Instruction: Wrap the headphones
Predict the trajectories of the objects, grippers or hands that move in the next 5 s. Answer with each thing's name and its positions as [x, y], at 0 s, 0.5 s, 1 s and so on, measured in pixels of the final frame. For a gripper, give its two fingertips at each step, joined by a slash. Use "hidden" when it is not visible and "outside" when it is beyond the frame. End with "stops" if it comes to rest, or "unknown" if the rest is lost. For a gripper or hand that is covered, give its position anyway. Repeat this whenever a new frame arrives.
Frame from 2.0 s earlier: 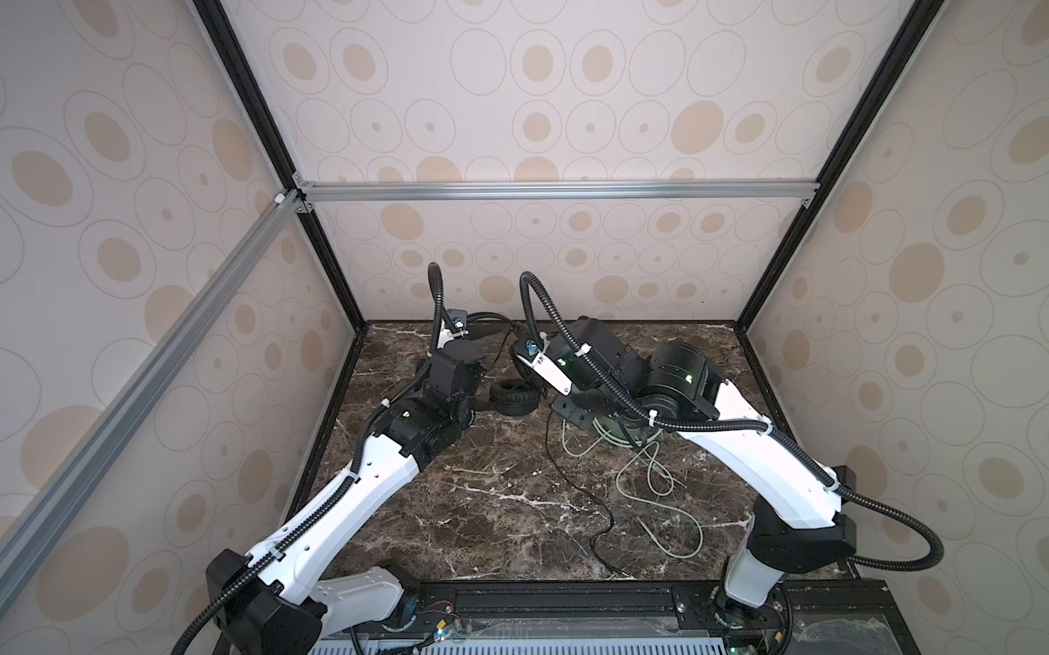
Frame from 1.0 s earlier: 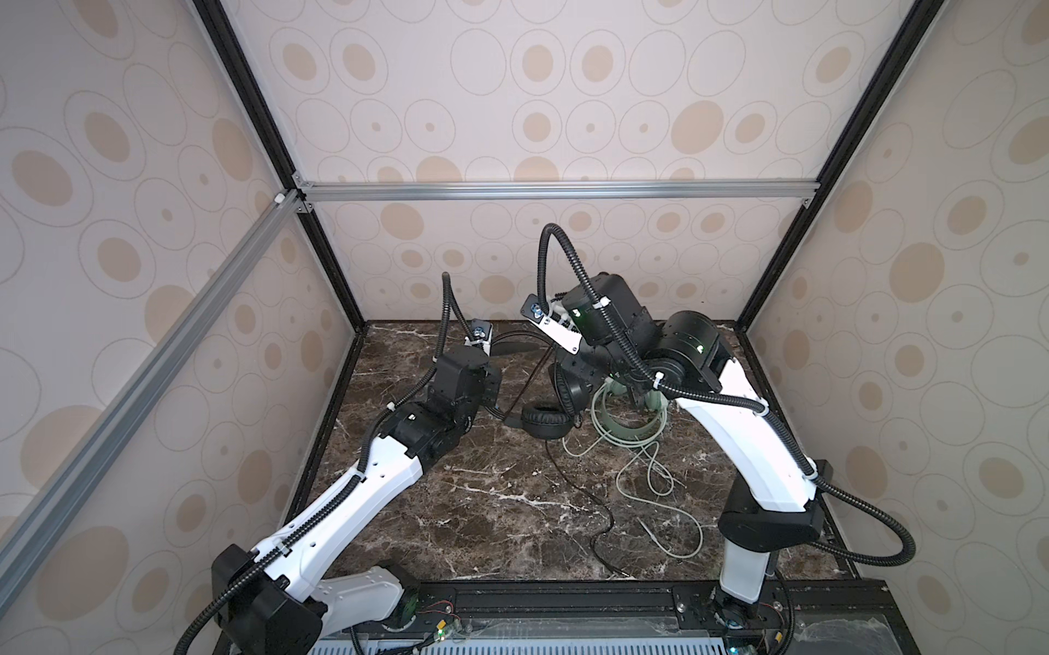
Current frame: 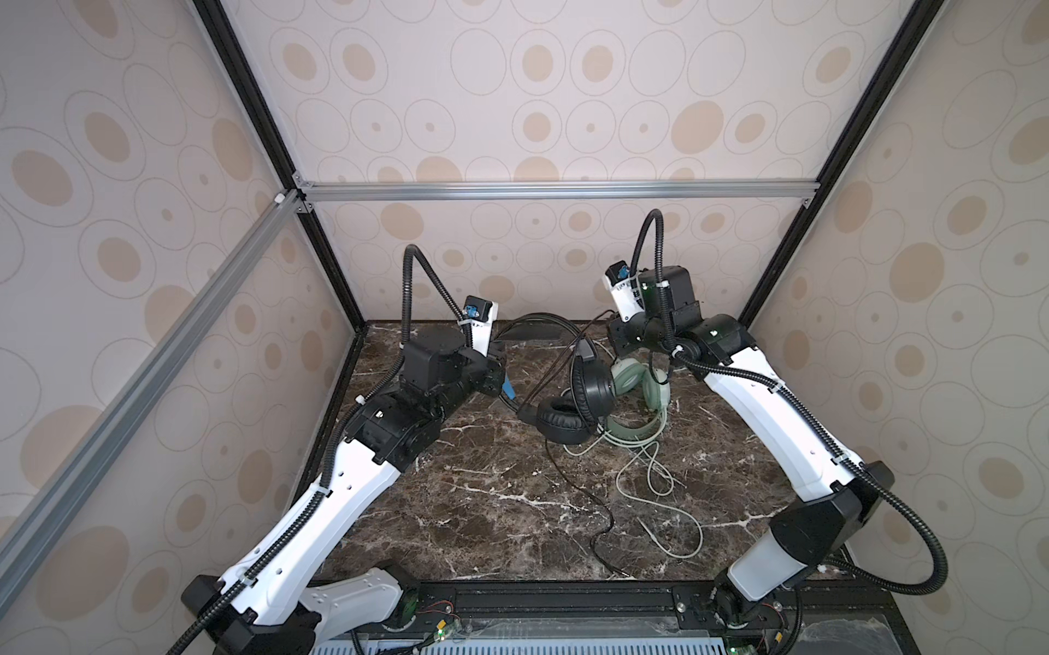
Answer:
black wired headphones: [556, 382] [577, 347] [583, 318] [574, 293] [547, 272] [520, 252] [516, 258] [515, 269] [519, 306] [525, 341] [534, 361]
robot's left gripper: [504, 345]/[505, 345] [518, 313]/[519, 313] [522, 283]/[523, 283] [514, 267]/[515, 267] [479, 251]/[481, 251] [446, 255]/[447, 254] [451, 270]/[451, 270] [452, 282]/[452, 281] [464, 304]/[465, 304] [462, 321]/[463, 321] [480, 333]/[481, 333]
robot's right gripper: [607, 322]/[610, 320] [579, 327]/[582, 326] [561, 330]/[563, 329] [537, 348]/[538, 347] [528, 385]/[528, 385] [523, 417]/[523, 417] [530, 424]/[530, 424] [527, 432]/[527, 432] [519, 403]/[519, 403] [546, 345]/[546, 345] [570, 326]/[570, 326]

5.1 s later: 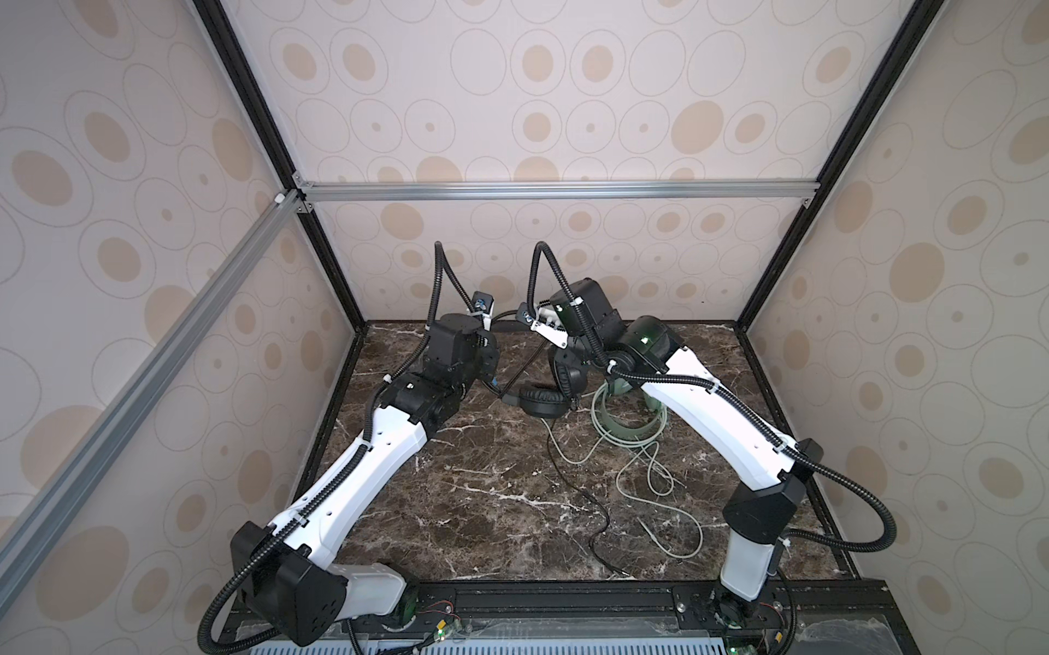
black wired headphones: [536, 365] [542, 369] [547, 366] [552, 364] [562, 339] [572, 310] [571, 277] [554, 261] [533, 255] [518, 271] [512, 277]
robot's left gripper: [482, 337]/[482, 337] [485, 340]/[486, 340] [490, 345]/[491, 346] [500, 331]/[501, 331] [506, 297]/[507, 297] [514, 274]/[515, 274] [500, 253]/[501, 252] [479, 249]/[480, 249] [467, 258]/[468, 258] [460, 289]/[461, 288] [461, 301]/[461, 300]
robot's right gripper: [569, 327]/[569, 327] [581, 321]/[582, 320] [609, 315]/[610, 314] [602, 321]/[603, 319] [583, 326]/[585, 325] [573, 338]/[575, 337] [561, 350]/[561, 350] [556, 366]/[556, 366] [542, 397]/[542, 397] [541, 414]/[541, 414] [546, 422]/[546, 422]

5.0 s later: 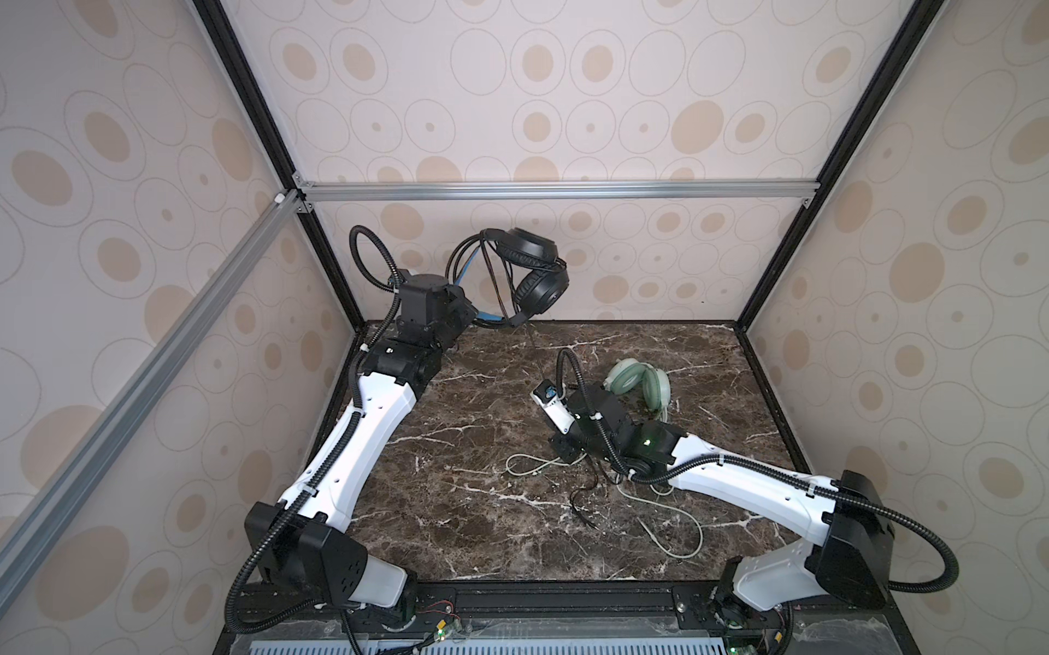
black wired headphones: [511, 277] [513, 275] [522, 300] [531, 324] [539, 345] [542, 340] [544, 331] [551, 343] [547, 349] [545, 359] [557, 372]
robot's left gripper: [460, 301]/[461, 300] [464, 303]/[464, 302] [466, 297]/[466, 297] [485, 330]/[485, 330] [478, 329]/[479, 329] [480, 323]/[481, 323] [463, 276]/[464, 276] [492, 305]/[493, 306] [488, 314]/[489, 315] [490, 318]/[491, 318] [506, 329]/[508, 330]
robot's right gripper: [547, 422]/[547, 422] [544, 423]/[544, 423] [531, 416]/[531, 416] [529, 390]/[529, 390] [551, 357]/[551, 357] [553, 344]/[553, 344] [543, 295]/[543, 293] [543, 299]/[545, 295] [566, 302]/[568, 300] [616, 291]/[620, 288] [640, 303]/[643, 301]

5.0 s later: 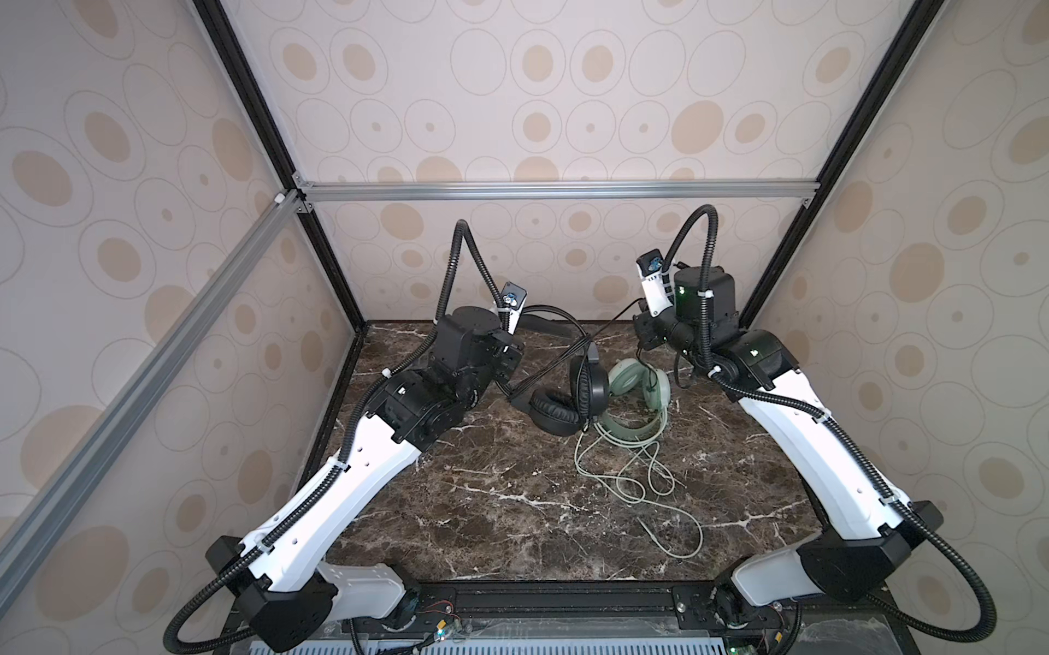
black wired headphones: [556, 372] [571, 369] [594, 335] [598, 318] [595, 309] [595, 299] [595, 298] [597, 296] stops
robot's left gripper: [505, 327]/[506, 328] [519, 320]/[520, 320] [535, 285]/[536, 286] [533, 277]/[534, 277] [532, 273]/[533, 273] [530, 263]/[531, 264] stops
robot's right gripper: [640, 302]/[644, 301] [611, 326]/[616, 324] [596, 327]/[604, 323] [633, 322]/[662, 312] [637, 345]/[666, 332] [634, 375]/[659, 358] [617, 407]/[637, 392] [614, 408]/[634, 394] [599, 413]/[616, 398] [591, 410]/[604, 399] [600, 401]/[601, 401]

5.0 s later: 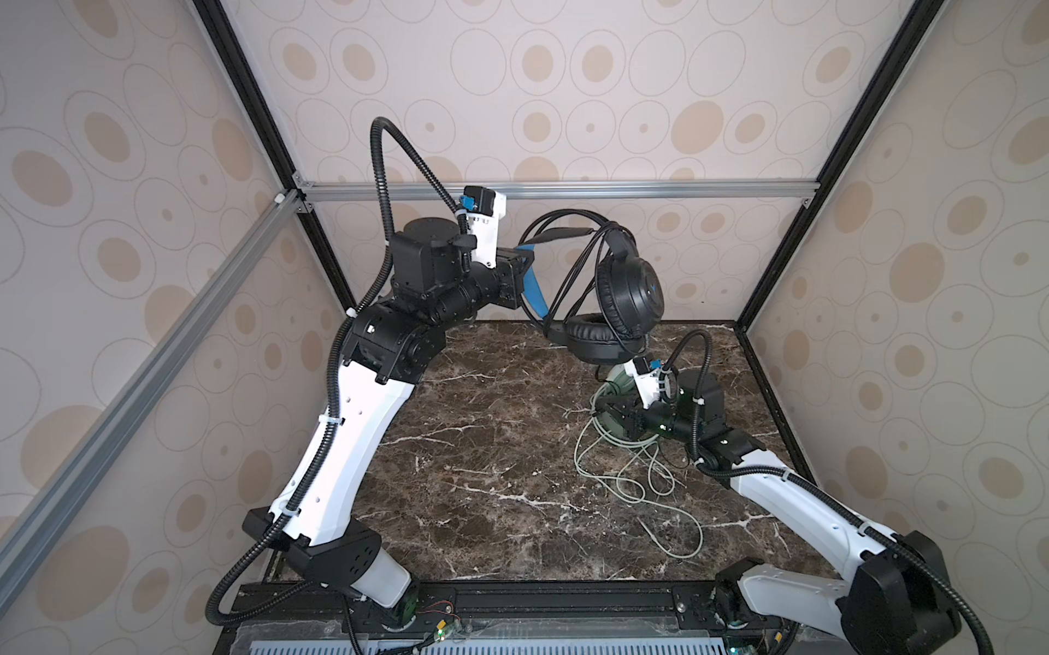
black wired headphones: [595, 288] [588, 305] [587, 339] [583, 346] [570, 356] [560, 365] [561, 375] [568, 382] [571, 377] [576, 364] [585, 329]
robot's left gripper: [528, 256]/[529, 256] [525, 274]/[526, 274] [531, 307]/[532, 307] [527, 309]/[528, 310] [514, 328]/[515, 328] [508, 343]/[509, 343] [508, 341]/[509, 342] [526, 349]/[527, 349] [518, 348]/[519, 348] [520, 316]/[521, 316] [536, 305]/[536, 306]
robot's right gripper: [601, 401]/[602, 400] [631, 353]/[632, 353] [650, 320]/[651, 320] [685, 319]/[686, 319] [698, 267]/[699, 267] [719, 240]/[721, 240] [738, 230]/[740, 230] [727, 239]/[729, 239] [735, 252]/[736, 251] [723, 289]/[724, 289] [694, 313]/[695, 313]

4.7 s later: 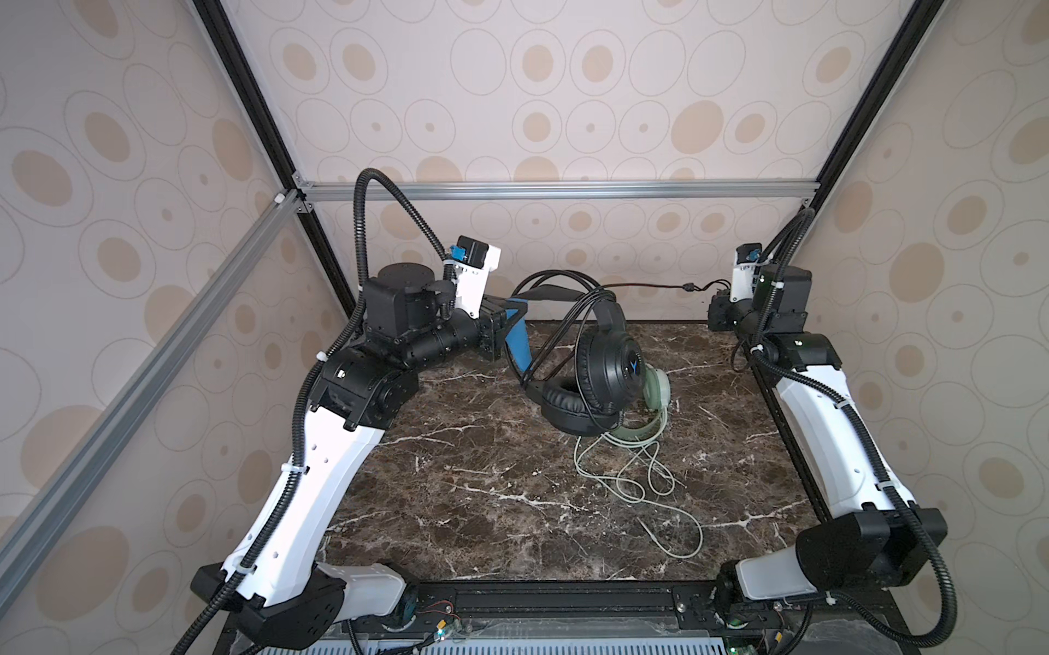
black wired headphones: [580, 354] [588, 312] [597, 270] [570, 211] [554, 210] [551, 259] [551, 310] [562, 377] [560, 398] [562, 412] [560, 420]
robot's left gripper: [523, 308]/[524, 308] [544, 299]/[544, 299] [530, 240]/[530, 240] [505, 222]/[506, 222] [494, 235]/[495, 235] [487, 260]/[487, 259] [502, 309]/[503, 309] [514, 358]/[515, 359] [516, 371]/[517, 371] [521, 381]/[522, 381] [522, 383]/[523, 383]
robot's right gripper: [719, 294]/[720, 293] [679, 318]/[680, 318] [633, 342]/[634, 341] [608, 351]/[609, 351] [590, 364]/[591, 364] [577, 383]/[577, 382] [568, 363]/[569, 362] [571, 362]/[572, 362] [583, 367]/[583, 367] [599, 381]/[599, 380] [598, 385]/[598, 384]

